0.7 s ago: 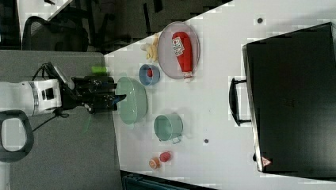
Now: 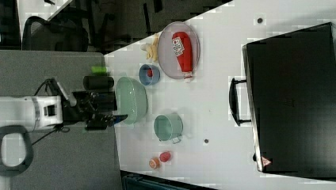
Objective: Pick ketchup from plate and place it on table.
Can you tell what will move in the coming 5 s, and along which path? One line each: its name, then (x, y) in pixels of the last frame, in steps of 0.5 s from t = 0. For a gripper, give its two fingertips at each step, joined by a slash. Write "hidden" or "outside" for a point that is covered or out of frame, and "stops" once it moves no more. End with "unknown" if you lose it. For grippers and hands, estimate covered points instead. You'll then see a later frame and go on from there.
red ketchup bottle: (183, 54) (183, 54) (183, 54) (183, 54) (183, 54) (182, 54) (180, 53) (177, 52) (158, 60) (141, 74) (168, 90)
black robot gripper: (128, 116)/(116, 104) (148, 104)/(136, 92) (168, 91)/(154, 80) (177, 79)/(163, 70) (186, 66)/(171, 61) (192, 55)/(178, 53) (189, 54)/(176, 53) (186, 53)/(175, 52) (168, 62)/(157, 61) (152, 77)/(141, 76) (177, 93)/(166, 91)

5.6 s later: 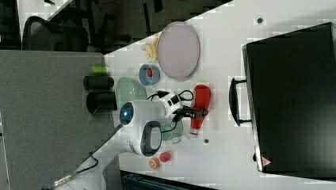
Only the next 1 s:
black robot gripper: (208, 113)/(197, 110) (197, 107)/(183, 102) (190, 103)/(172, 96)

